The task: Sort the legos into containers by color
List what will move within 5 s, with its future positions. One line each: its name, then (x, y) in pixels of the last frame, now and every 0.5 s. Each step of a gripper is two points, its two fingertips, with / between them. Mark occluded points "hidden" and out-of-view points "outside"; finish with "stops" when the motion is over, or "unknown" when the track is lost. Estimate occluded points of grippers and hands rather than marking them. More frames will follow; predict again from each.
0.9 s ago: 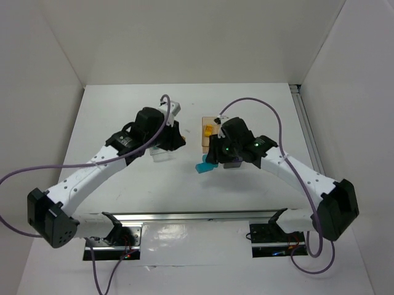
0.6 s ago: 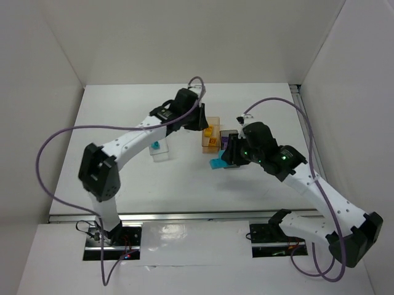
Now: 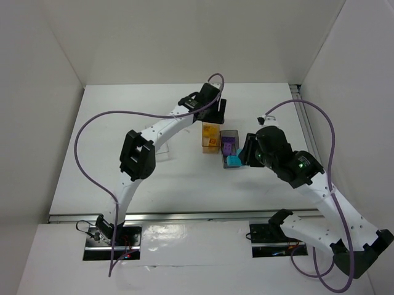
rectangular teal brick: (235, 161) (230, 157) (224, 153) (225, 153) (224, 153) (222, 152) (188, 143) hidden (160, 139) stops
rounded teal brick: (241, 155) (236, 152) (230, 147) (229, 147) (228, 147) (227, 147) (221, 128) (199, 136) (190, 136) (160, 140) (160, 148)
robot's left gripper: (208, 120)/(222, 122) (188, 133)/(202, 138) (211, 153)/(221, 168) (213, 149)/(223, 163) (218, 152)/(223, 160) (215, 151)/(220, 157) (184, 143)/(190, 145) (153, 137)/(159, 135) (141, 130)/(160, 124) (93, 119)/(113, 106) (98, 131)/(118, 119)
robot's right gripper: (240, 155)/(249, 155) (235, 148)/(243, 149) (227, 146)/(233, 147) (225, 147)/(231, 147) (225, 147)/(230, 147) (225, 146)/(230, 147) (219, 127)/(225, 127) (197, 135)/(203, 135) (185, 138)/(191, 137) (153, 137)/(162, 135) (154, 131)/(170, 129)

